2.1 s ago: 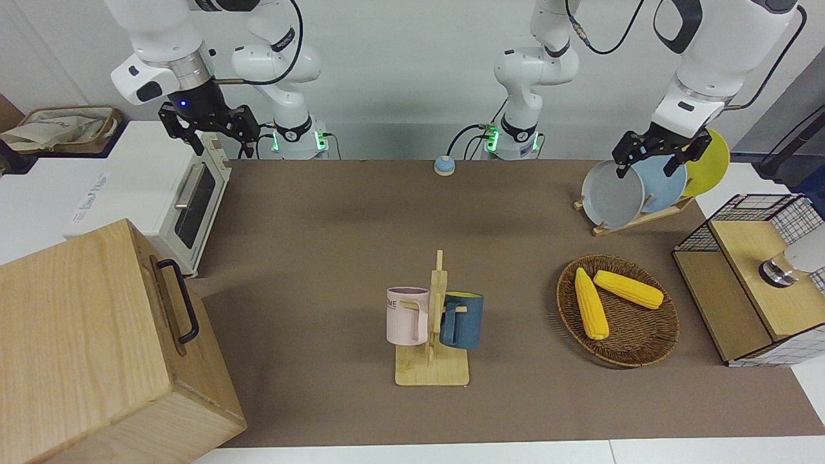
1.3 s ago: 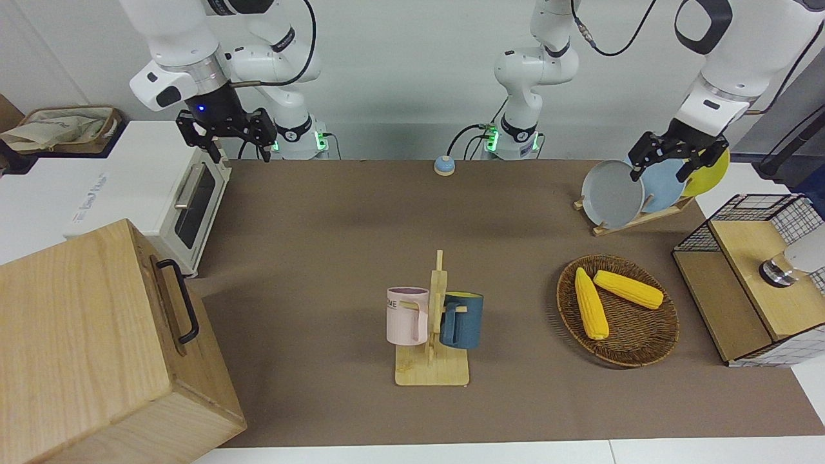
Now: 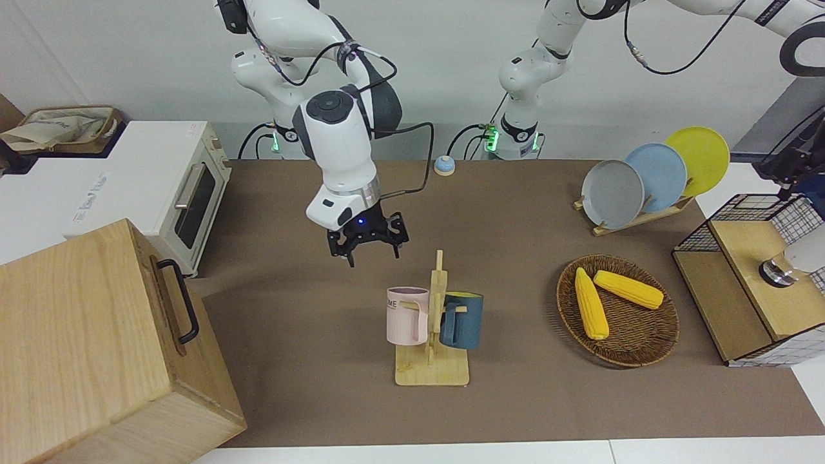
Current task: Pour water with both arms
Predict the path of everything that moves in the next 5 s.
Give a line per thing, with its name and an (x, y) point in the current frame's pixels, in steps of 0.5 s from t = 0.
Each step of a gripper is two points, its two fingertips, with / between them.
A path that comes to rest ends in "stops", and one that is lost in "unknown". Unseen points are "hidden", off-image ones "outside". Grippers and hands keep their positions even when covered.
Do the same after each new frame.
pink mug: (407, 316) (407, 316) (407, 316) (405, 320) (403, 319) (395, 313) (364, 307) (357, 290) (378, 260) (399, 229) (438, 215)
white bottle with silver cap: (800, 256) (800, 256) (800, 256) (800, 256) (801, 257) (802, 258) (806, 246) (792, 229) (756, 207) (720, 184) (680, 173)
left gripper: (352, 267)/(398, 258) (360, 295)/(405, 285) (367, 305)/(396, 294) (380, 307)/(384, 300) (378, 306)/(383, 300) (371, 299)/(376, 294) (340, 291)/(345, 286) (335, 274)/(340, 269) (362, 245)/(367, 240) (388, 216)/(395, 212) (432, 203)/(439, 199)
right gripper: (782, 200)/(820, 204) (785, 230)/(821, 222) (790, 241)/(822, 232) (790, 253)/(821, 244) (791, 262)/(820, 253) (795, 264)/(822, 255) (804, 250)/(823, 243) (788, 234)/(807, 226) (743, 216)/(770, 204) (698, 198)/(734, 183) (653, 188)/(694, 173)

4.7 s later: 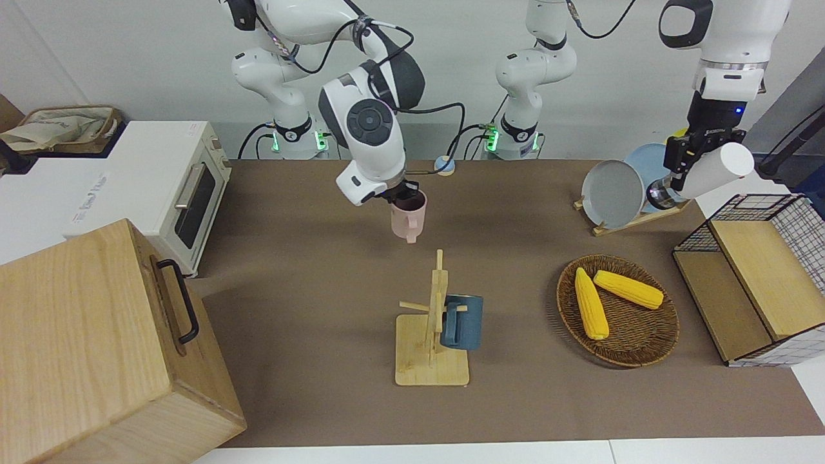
pink mug: (409, 215) (464, 215) (490, 222) (490, 232) stops
white bottle with silver cap: (704, 174) (658, 173) (622, 174) (619, 173) (609, 173) (599, 174) (567, 172) (534, 171) (516, 163) (507, 178) (503, 187)
left gripper: (401, 202)/(407, 198) (460, 203)/(466, 199) (487, 212)/(494, 208) (485, 220)/(492, 217) (451, 200)/(474, 203) (417, 180)/(456, 189) (322, 184)/(365, 191) (222, 188)/(269, 194) (169, 166)/(221, 171) (169, 162)/(222, 166) (189, 164)/(240, 165)
right gripper: (677, 189)/(717, 173) (632, 188)/(673, 174) (596, 187)/(639, 174) (594, 186)/(636, 173) (585, 185)/(626, 173) (576, 184)/(617, 174) (547, 179)/(586, 172) (517, 174)/(554, 171) (499, 166)/(535, 163) (490, 179)/(524, 178) (487, 185)/(520, 186)

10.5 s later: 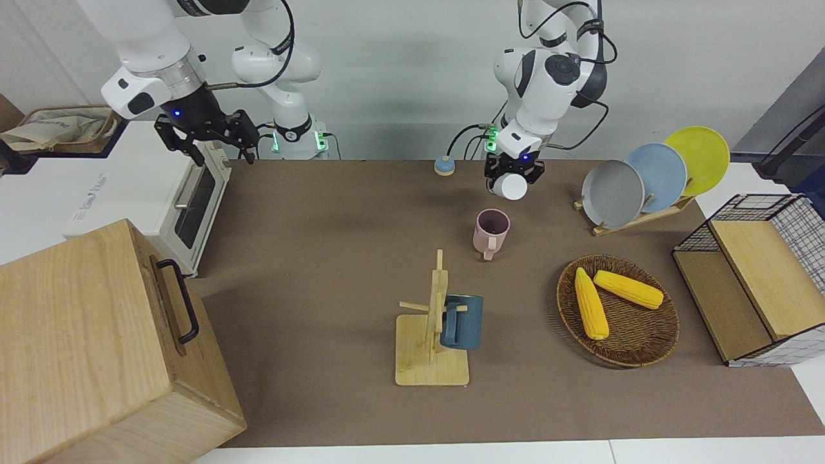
white bottle with silver cap: (509, 186) (585, 183) (662, 182) (740, 193) (792, 211) (805, 224) (804, 242) (802, 255) stops
right gripper: (491, 188)/(527, 184) (563, 190)/(602, 182) (636, 194)/(677, 180) (713, 205)/(754, 190) (779, 218)/(809, 207) (805, 227)/(824, 220) (799, 246)/(823, 238) (794, 260)/(822, 251) (792, 261)/(821, 252) (789, 253)/(822, 243) (782, 235)/(818, 226)

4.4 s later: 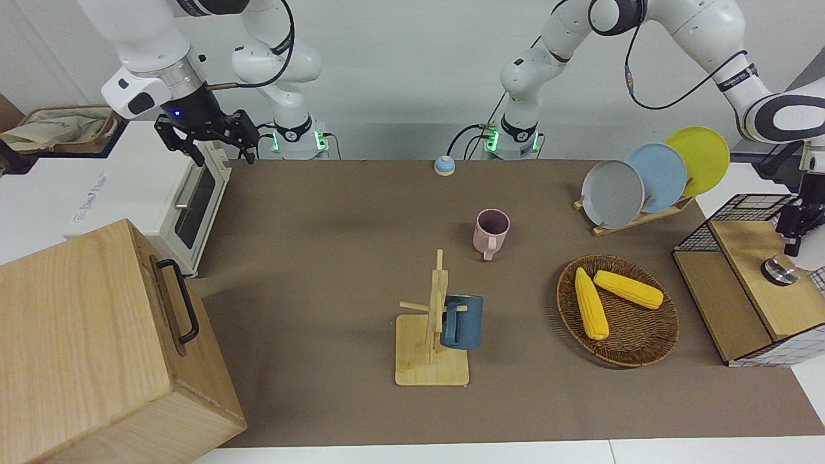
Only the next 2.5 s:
right gripper: (790, 256)/(822, 246) (787, 240)/(821, 230) (756, 212)/(798, 207) (715, 191)/(762, 190) (651, 187)/(697, 188) (601, 180)/(647, 183)

